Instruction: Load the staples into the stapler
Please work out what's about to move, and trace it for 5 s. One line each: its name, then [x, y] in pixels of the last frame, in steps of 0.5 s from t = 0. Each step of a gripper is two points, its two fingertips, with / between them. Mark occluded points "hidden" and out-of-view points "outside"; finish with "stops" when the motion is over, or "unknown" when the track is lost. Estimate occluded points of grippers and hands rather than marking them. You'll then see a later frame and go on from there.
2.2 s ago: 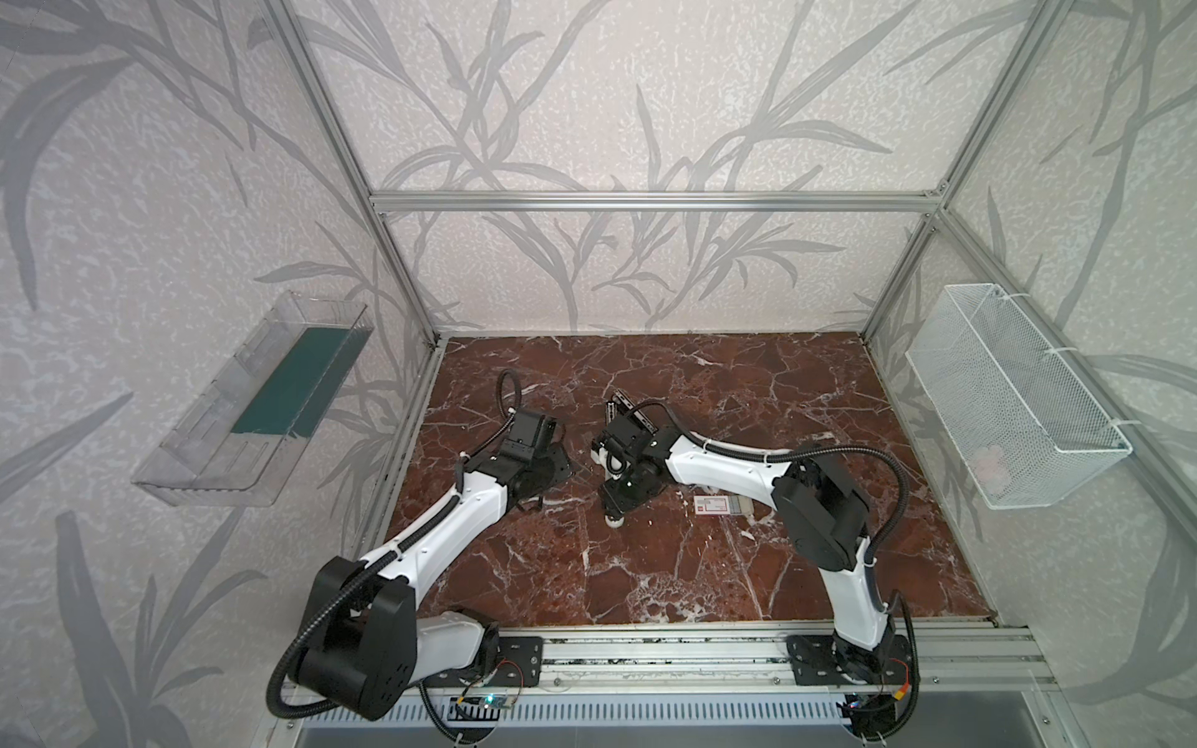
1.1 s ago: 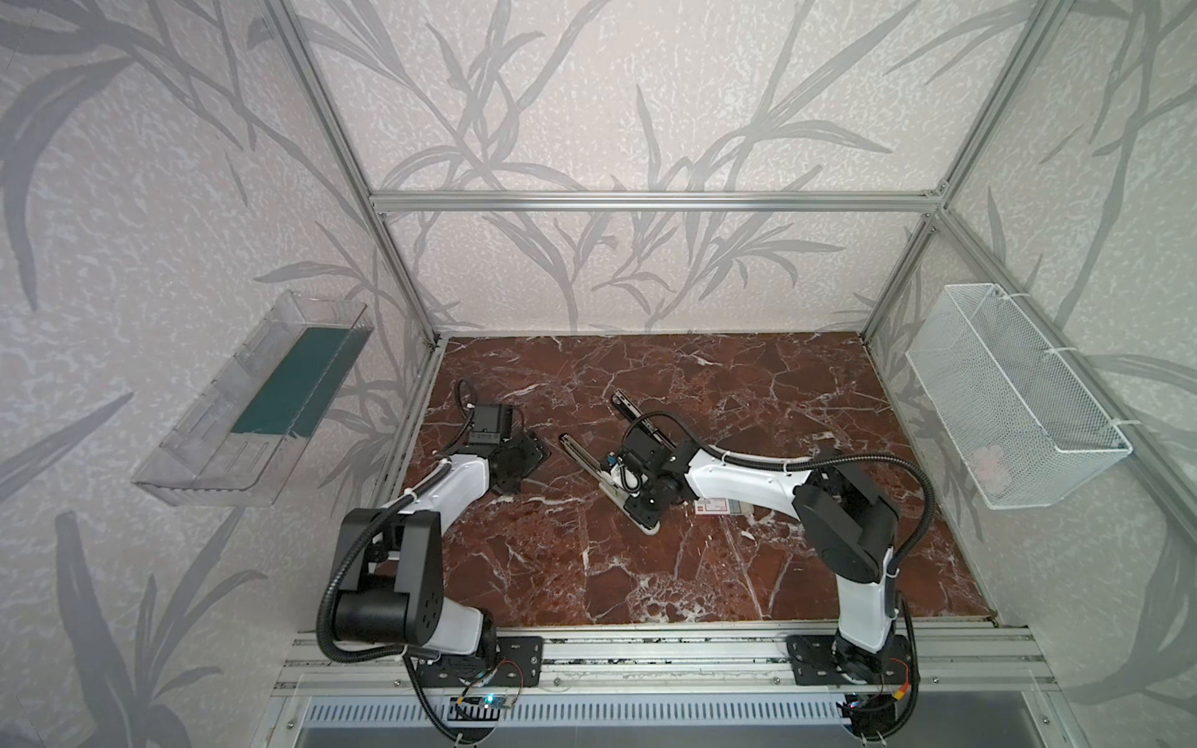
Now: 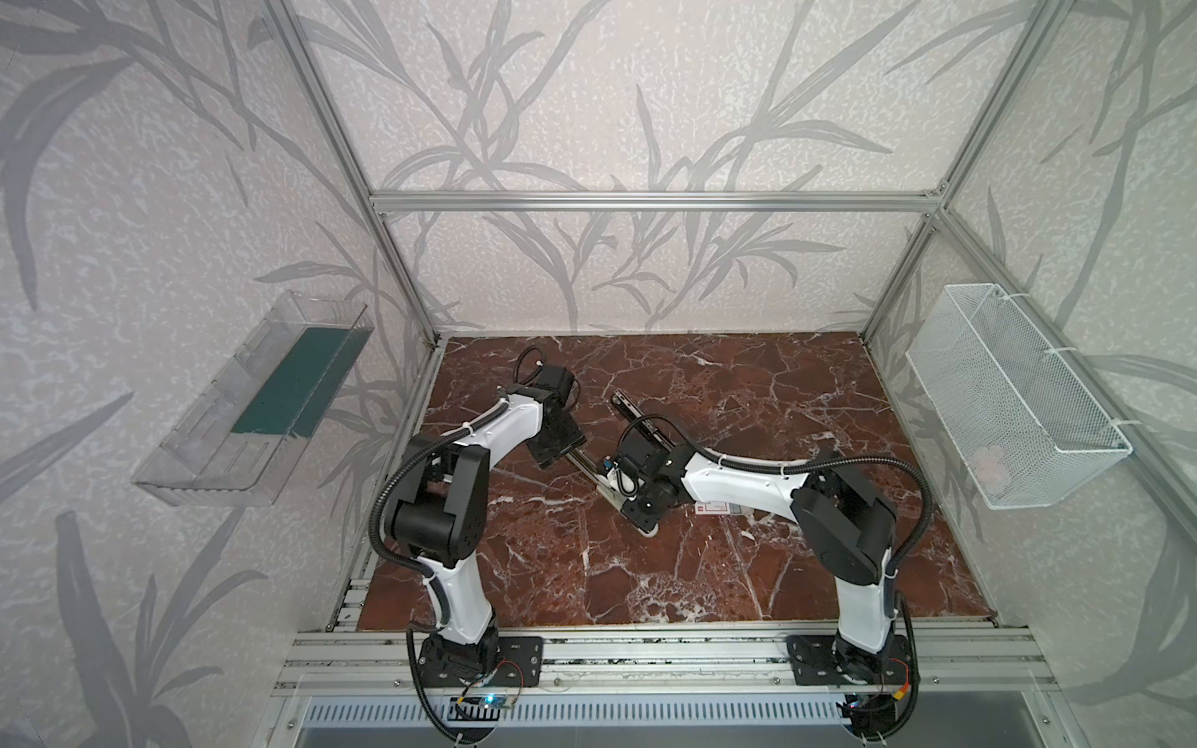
left gripper: [567, 454]/[578, 445] [565, 452]/[576, 445] [565, 450]/[576, 442] [565, 447]/[576, 440] [565, 449]/[576, 441] [572, 436]/[584, 431] [585, 430]/[598, 428] [583, 446]/[596, 445] [584, 460]/[597, 460] [609, 454]/[622, 452] [622, 462]/[634, 458]
right gripper: [630, 520]/[647, 524] [626, 524]/[643, 527] [625, 524]/[641, 527] [625, 524]/[641, 527] [625, 524]/[641, 527] [620, 524]/[639, 527] [624, 531]/[642, 538] [628, 523]/[646, 531] [632, 500]/[648, 510] [631, 450]/[645, 462] [637, 447]/[646, 462]

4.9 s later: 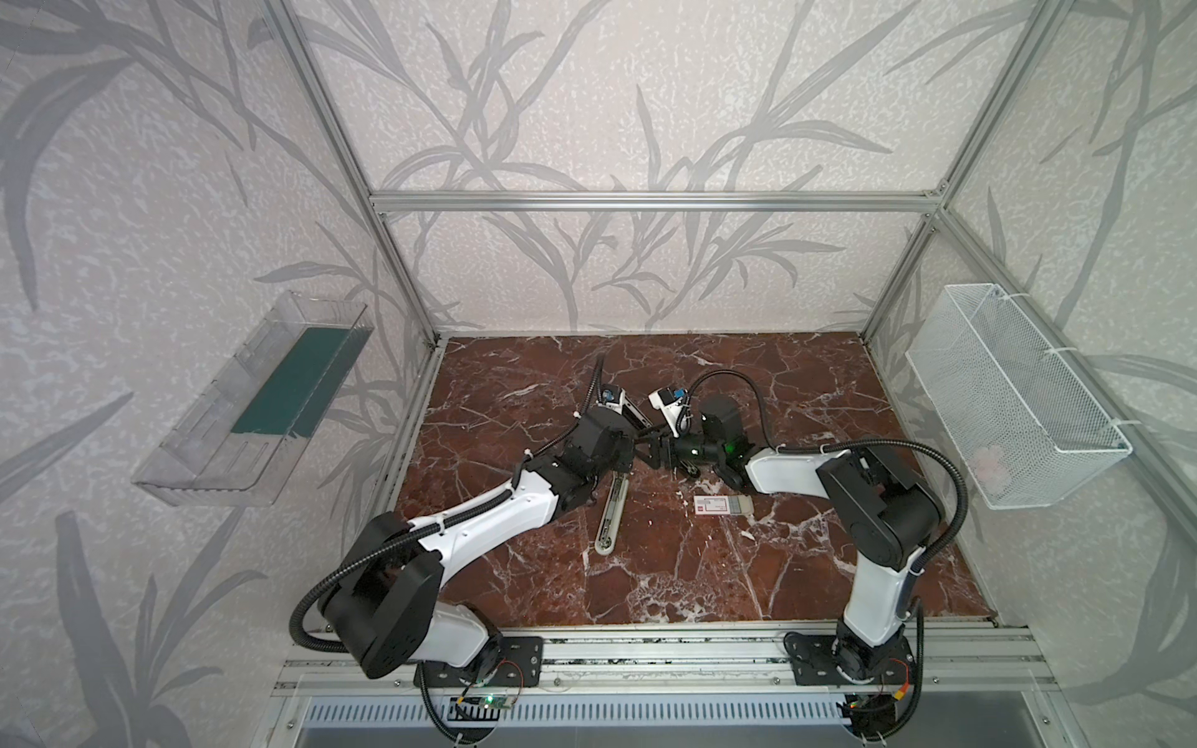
beige stapler: [619, 490] [630, 488] [636, 485] [642, 483] [647, 486] [647, 487] [645, 488] [645, 490] [643, 496] [639, 497] [630, 498]
left gripper: [619, 462]/[632, 458] [632, 464]/[643, 458] [633, 463]/[643, 456] [625, 464]/[633, 451] [597, 469]/[600, 439] [607, 456]/[613, 435] [614, 453]/[621, 438] [619, 454]/[627, 443] [621, 455]/[628, 443] [619, 457]/[626, 446] [615, 462]/[622, 453]
right gripper: [636, 445]/[645, 460] [640, 454]/[647, 469] [640, 457]/[650, 472] [641, 463]/[654, 478] [645, 479]/[656, 494] [642, 484]/[653, 499] [638, 488]/[651, 504] [634, 494]/[647, 511] [632, 497]/[645, 514] stops

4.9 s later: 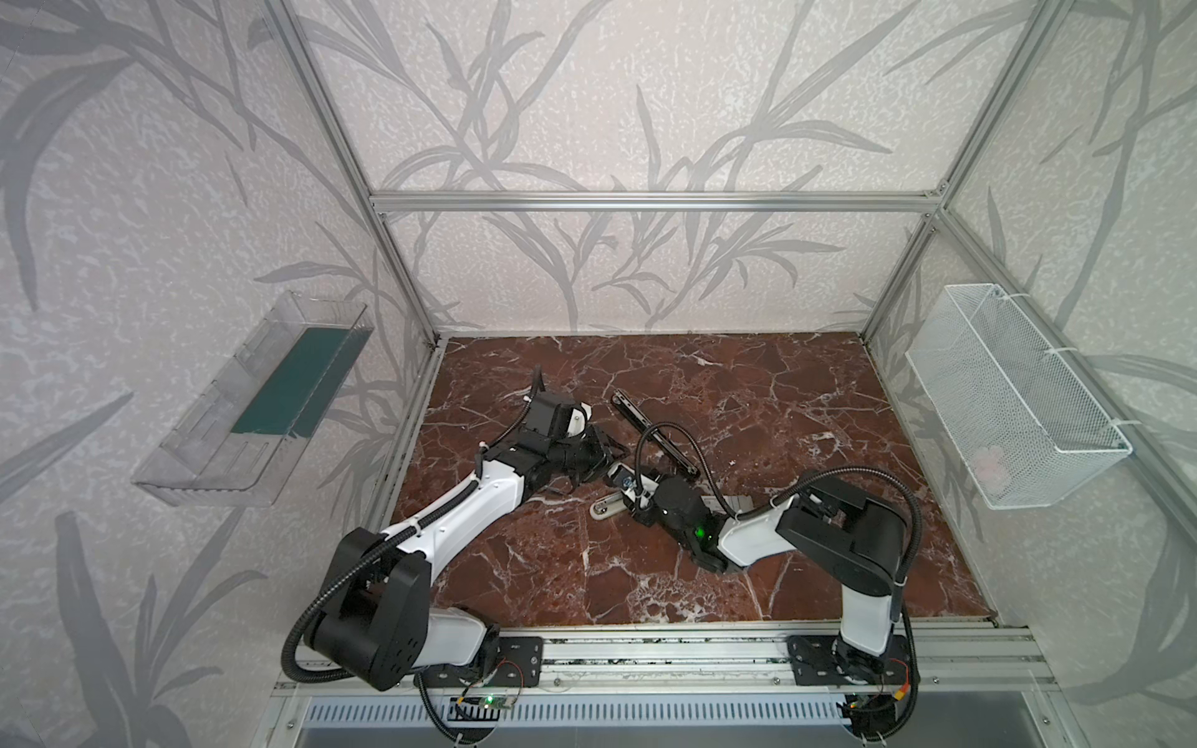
left gripper: [617, 460]/[625, 451] [606, 471]/[612, 460] [593, 503]/[601, 489] [596, 517]/[607, 498] [599, 513]/[612, 495] [600, 512]/[613, 493] [599, 511]/[613, 492] [597, 512]/[610, 492] [596, 511]/[607, 490] [591, 511]/[600, 490] [605, 508]/[616, 487]

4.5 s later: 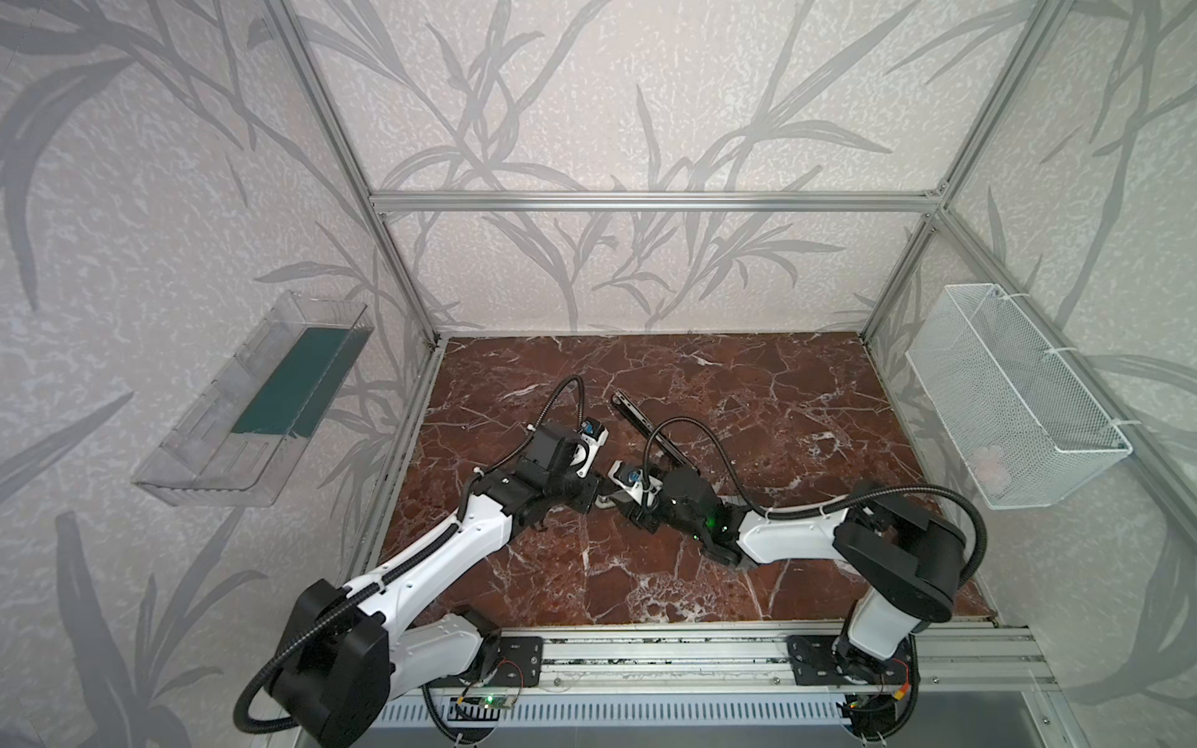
beige stapler: [628, 492] [630, 490] [632, 488] [632, 490] [578, 464] [544, 451] stops
black stapler: [656, 436] [656, 436] [656, 436] [656, 436] [656, 436] [656, 436] [656, 436] [656, 436] [651, 441] [659, 497] [660, 509]
small white staple box: [722, 505] hidden hidden hidden hidden [722, 505] [722, 505] [722, 505] [722, 505] [741, 520] [747, 525]
left gripper: [591, 511]/[600, 490] [605, 508]/[616, 487] [619, 505]/[632, 484] [621, 501]/[638, 482] [570, 469]/[591, 469] [535, 456]/[556, 456] [548, 451]/[563, 441] [544, 471]/[559, 466] [542, 477]/[557, 471] [550, 471]/[565, 463] [582, 458]/[597, 453]
right gripper: [617, 505]/[632, 520] [644, 500]/[659, 515] [671, 496]/[686, 511] [677, 497]/[692, 514] [677, 497]/[692, 514] [670, 477]/[683, 496] [653, 447]/[664, 462] [619, 395]/[630, 411] [593, 410]/[604, 423] [596, 483]/[609, 491] [644, 500]/[657, 515]

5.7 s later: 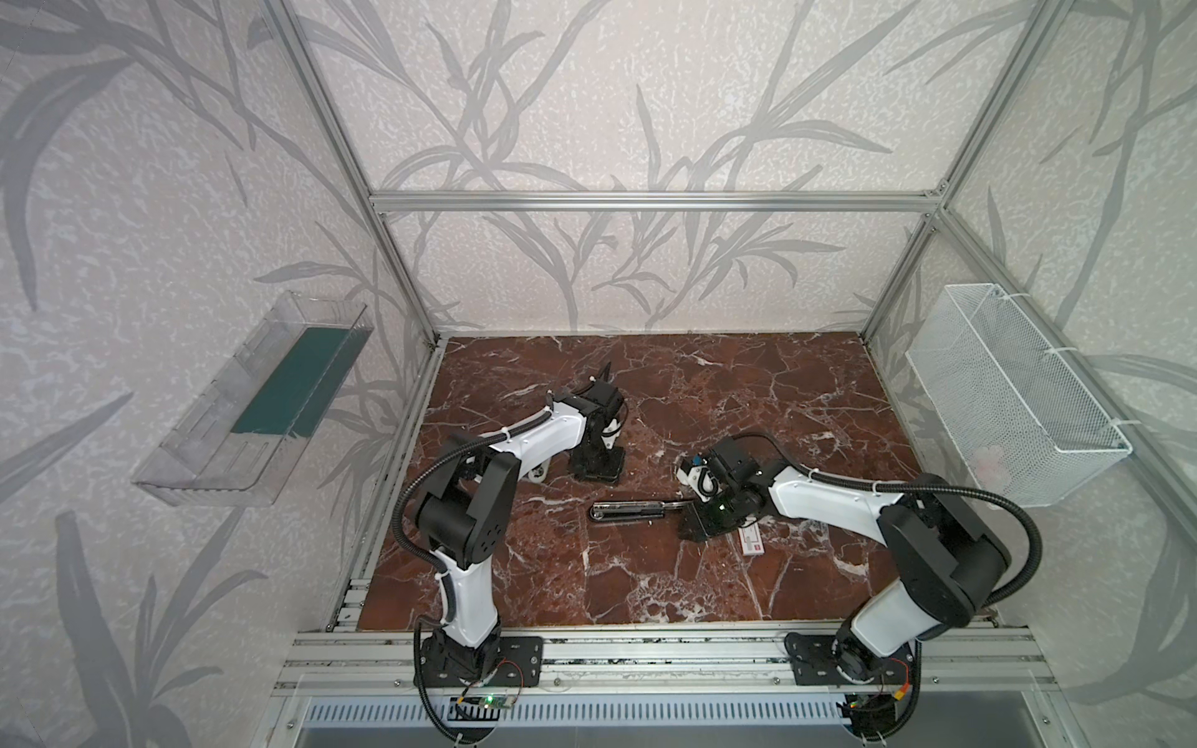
black stapler: [660, 509] [638, 479] stops
left gripper: [598, 481]/[617, 479] [593, 497]/[610, 494] [606, 507]/[623, 499] [608, 504]/[625, 497] stops
right gripper: [681, 518]/[686, 539] [651, 464]/[662, 479] [641, 439]/[651, 454] [697, 484]/[704, 500] [736, 520]/[741, 537] [711, 524]/[714, 540] [699, 495]/[705, 510] [717, 500]/[722, 516] [735, 505]/[739, 522] [741, 497]/[748, 514] [743, 497]/[750, 514]

